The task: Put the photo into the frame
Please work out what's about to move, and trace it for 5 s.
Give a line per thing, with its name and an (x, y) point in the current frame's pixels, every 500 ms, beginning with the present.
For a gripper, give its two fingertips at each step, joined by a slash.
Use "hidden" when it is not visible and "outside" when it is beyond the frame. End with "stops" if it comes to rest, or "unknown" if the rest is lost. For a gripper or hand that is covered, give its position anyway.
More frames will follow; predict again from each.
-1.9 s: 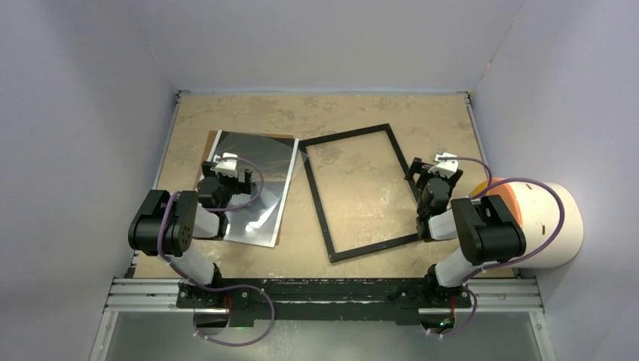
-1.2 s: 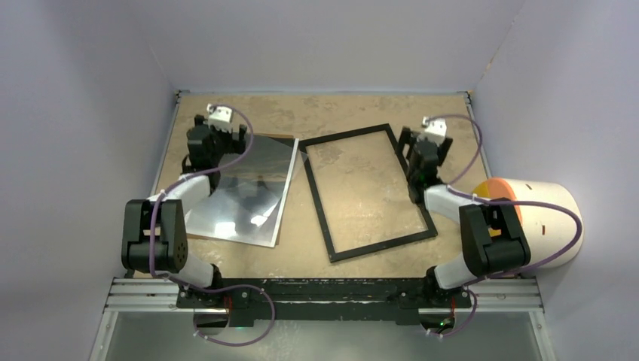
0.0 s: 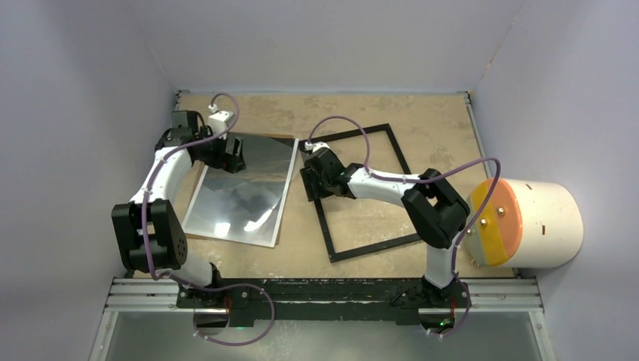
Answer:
wooden picture frame with black front: (363, 190) (349, 180) (335, 170) (327, 162) (309, 160) (288, 161) (305, 160) (332, 165) (334, 174) (335, 183) (337, 186)
robot's left gripper: (221, 158)/(245, 166) (230, 160)/(253, 170) (230, 160)/(253, 170) (230, 160)/(253, 171) (231, 169)/(254, 178) (229, 147)/(253, 157) (249, 128)/(272, 141) (260, 155)/(282, 169) (262, 168)/(280, 188) (263, 164)/(281, 185) (263, 161)/(281, 183)
robot's right gripper: (309, 194)/(327, 188) (314, 193)/(317, 193) (294, 173)/(298, 173) (276, 141)/(279, 142) (268, 131)/(271, 133) (256, 111)/(257, 114) (296, 119)/(296, 123) (344, 118)/(350, 136) (354, 145)/(368, 157) (358, 165)/(374, 175) (362, 174)/(379, 185)

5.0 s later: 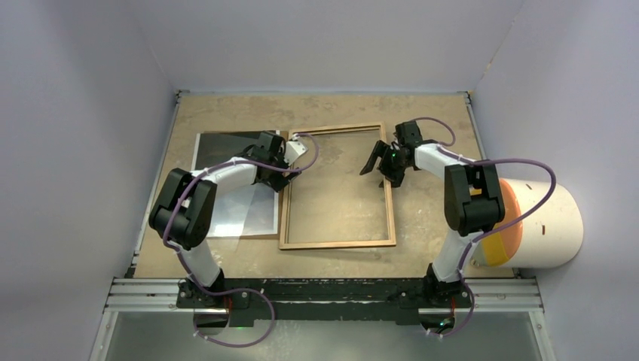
wooden picture frame with black front: (337, 186) (337, 189) (337, 189) (337, 189) (345, 190) (347, 190) stops
robot's left gripper: (263, 161)/(281, 182) (263, 160)/(280, 182) (258, 151)/(276, 172) (167, 131)/(195, 143) (137, 150)/(165, 162) (138, 160)/(161, 169) (145, 160)/(169, 168) (155, 163)/(178, 171) (168, 168)/(191, 177) stops
robot's right gripper: (362, 174)/(379, 185) (367, 169)/(389, 180) (369, 144)/(394, 153) (265, 149)/(289, 151) (267, 171)/(290, 173) (273, 169)/(293, 171) (272, 167)/(291, 171) (267, 169)/(286, 175) (269, 169)/(288, 175) (277, 165)/(295, 171) (276, 161)/(294, 169)

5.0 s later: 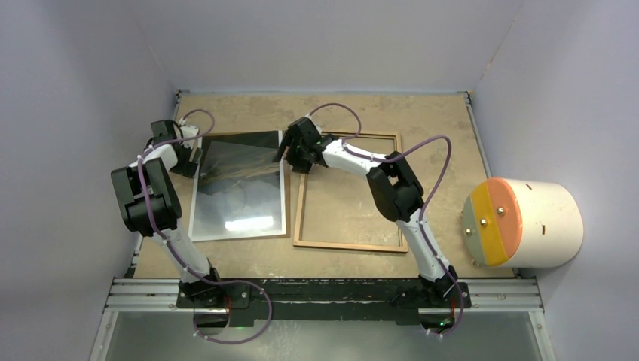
landscape photo with white border: (240, 185) (240, 185) (240, 185) (240, 185) (241, 185) (242, 185) (242, 185) (237, 186) (218, 190) stops
brown backing board: (243, 185) (243, 185) (243, 185) (243, 185) (244, 185) (245, 185) (245, 185) (240, 186) (222, 190) stops
clear plastic sheet: (240, 185) (240, 184) (239, 182) (238, 182) (276, 180) (340, 184) (349, 187) (348, 187) (340, 188) stops
robot's left gripper: (167, 168)/(191, 175) (175, 166)/(197, 174) (175, 165)/(197, 174) (175, 165)/(197, 173) (173, 169)/(195, 179) (243, 138)/(261, 153) (276, 148)/(294, 162) (271, 150)/(286, 167) (259, 150)/(274, 168) (265, 163)/(279, 180) (265, 163)/(278, 181)
robot's right gripper: (275, 161)/(293, 169) (274, 158)/(288, 167) (264, 144)/(278, 151) (260, 149)/(265, 152) (301, 139)/(301, 139) (378, 140)/(378, 140) (390, 148)/(390, 148) (387, 145)/(387, 145) (382, 149)/(382, 149) (370, 162)/(381, 169) (379, 159)/(400, 171)

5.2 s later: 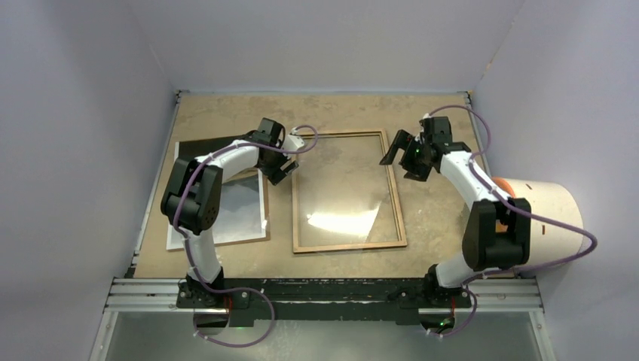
wooden picture frame with black front: (345, 190) (345, 190) (345, 190) (344, 190) (343, 190) (342, 190) (340, 190) (340, 190) (339, 191) (331, 192) (330, 191)
clear plastic sheet: (337, 187) (337, 187) (337, 187) (331, 186) (330, 187) (331, 185) (335, 179) (338, 175) (337, 183) (332, 187) (325, 178)
robot's left gripper: (265, 163)/(278, 181) (264, 164)/(278, 181) (264, 167)/(278, 184) (266, 171)/(280, 188) (266, 172)/(280, 189) (264, 175)/(278, 192) (261, 161)/(277, 176) (276, 166)/(291, 177) (286, 176)/(294, 181) (282, 169)/(289, 174) (280, 162)/(292, 173)
robot's right gripper: (382, 163)/(404, 175) (365, 194)/(386, 205) (361, 205)/(379, 217) (355, 201)/(365, 210) (356, 201)/(359, 205) (355, 187)/(355, 187) (363, 183)/(363, 183) (373, 163)/(373, 163) (372, 176)/(372, 176) (358, 193)/(358, 193) (356, 168)/(356, 168)

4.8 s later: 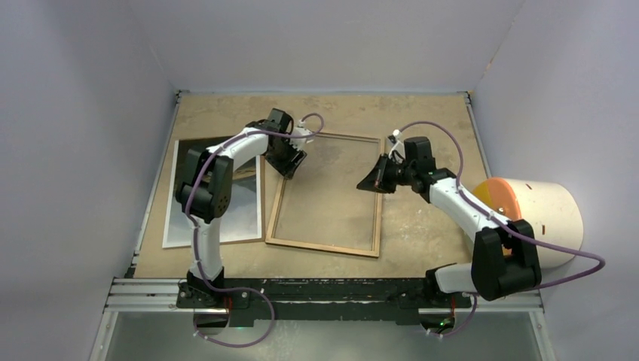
clear plastic sheet: (329, 185) (319, 167) (316, 164) (327, 182) (331, 185) (332, 187) (330, 187) (330, 185) stops
robot's left gripper: (282, 168)/(292, 177) (245, 135)/(261, 144) (231, 146)/(248, 154) (245, 167)/(262, 176) (255, 167)/(270, 178) (258, 171)/(273, 182) (259, 171)/(274, 183) (259, 172)/(274, 183) (262, 172)/(274, 182) stops
robot's right gripper: (358, 185)/(358, 185) (352, 154)/(352, 154) (345, 155)/(345, 155) (354, 177)/(354, 177) (361, 179)/(361, 179) (360, 182)/(360, 182) (357, 180)/(357, 180) (354, 175)/(354, 175) (348, 175)/(348, 175) (348, 178)/(348, 178) (344, 170)/(344, 170)

